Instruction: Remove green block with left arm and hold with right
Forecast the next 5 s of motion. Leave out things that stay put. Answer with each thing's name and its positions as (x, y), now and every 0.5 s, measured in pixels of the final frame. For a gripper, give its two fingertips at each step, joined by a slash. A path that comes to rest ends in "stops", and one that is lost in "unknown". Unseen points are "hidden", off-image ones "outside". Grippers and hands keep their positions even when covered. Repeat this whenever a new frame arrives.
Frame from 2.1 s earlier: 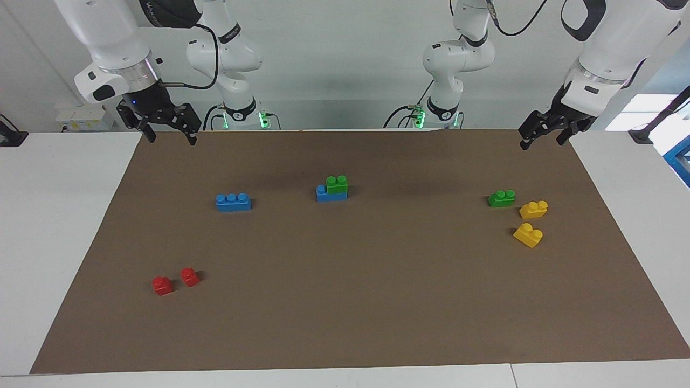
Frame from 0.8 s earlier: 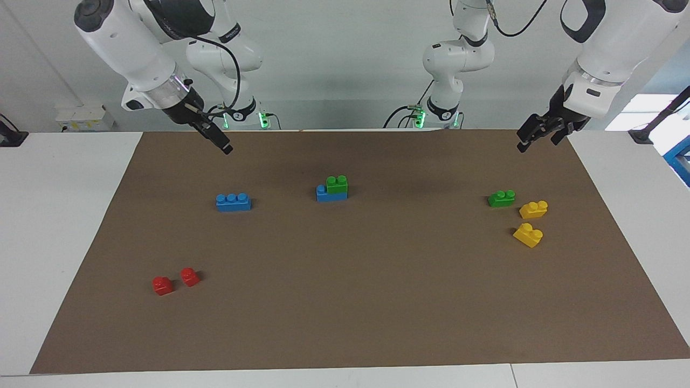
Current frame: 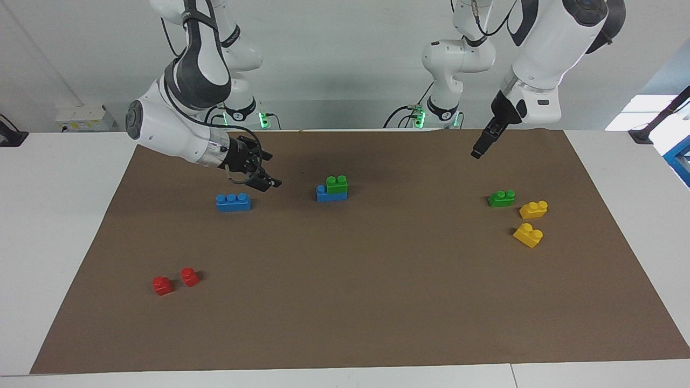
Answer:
robot's left gripper: (477, 156)/(493, 135) (426, 158)/(428, 133) (390, 155)/(388, 131) (365, 166)/(361, 143) (361, 175)/(356, 153) (356, 181)/(347, 161) (354, 187)/(345, 167) (346, 196)/(338, 176) stops
robot's right gripper: (271, 159)/(279, 184) (298, 170)/(302, 196) (294, 177)/(296, 203) (297, 179)/(298, 204) (309, 175)/(312, 200) (313, 173)/(316, 197) (316, 177)/(318, 201) (319, 181)/(320, 205) (323, 185)/(323, 208) (324, 188)/(325, 207) (326, 194)/(326, 202)

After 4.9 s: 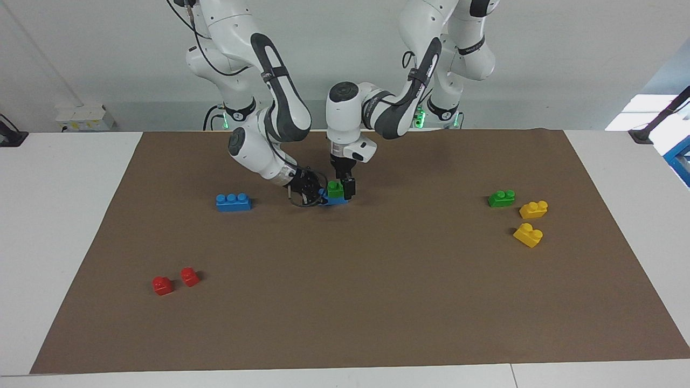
green block: (337, 189) (338, 189) (341, 188) (347, 181) (378, 168) (444, 183) (469, 202) (474, 217) (475, 222) stops
long blue block: (334, 196) (334, 196) (336, 196) (337, 196) (328, 195) (290, 197) (255, 218) (237, 231) (233, 234) stops
robot's left gripper: (347, 199)/(339, 179) (347, 199)/(339, 181) (345, 196)/(342, 188) (348, 190)/(345, 183) (384, 173)/(381, 165) (450, 194)/(450, 185) (474, 212)/(476, 204) (476, 228)/(479, 220) (475, 233)/(479, 225) (479, 236)/(490, 218) (492, 229)/(506, 210)
robot's right gripper: (326, 194)/(326, 203) (326, 194)/(327, 202) (329, 194)/(330, 202) (330, 194)/(331, 202) (330, 194)/(331, 202) (285, 195)/(287, 204) (245, 216)/(246, 226) (227, 231)/(229, 240) (225, 234)/(227, 243) (224, 236)/(225, 246) (220, 231)/(223, 252)

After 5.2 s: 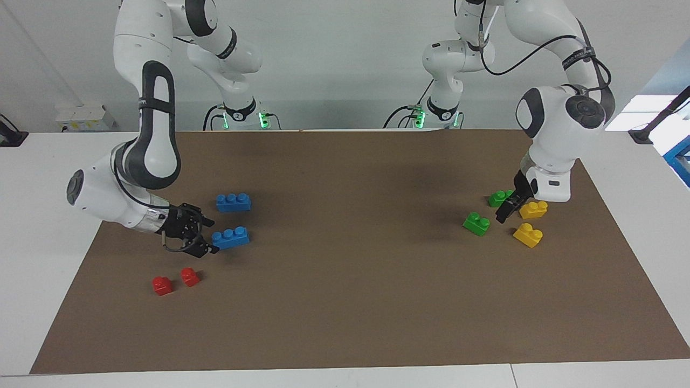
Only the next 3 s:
robot's left gripper: (502, 220)/(521, 203) (516, 188)/(545, 178) (521, 153)/(554, 145) (526, 140)/(561, 135) stops
robot's right gripper: (213, 226)/(218, 250) (199, 189)/(210, 210) (187, 139)/(216, 144) (156, 113)/(195, 111) (151, 117)/(190, 116) (154, 129)/(192, 129) (152, 132)/(190, 132)

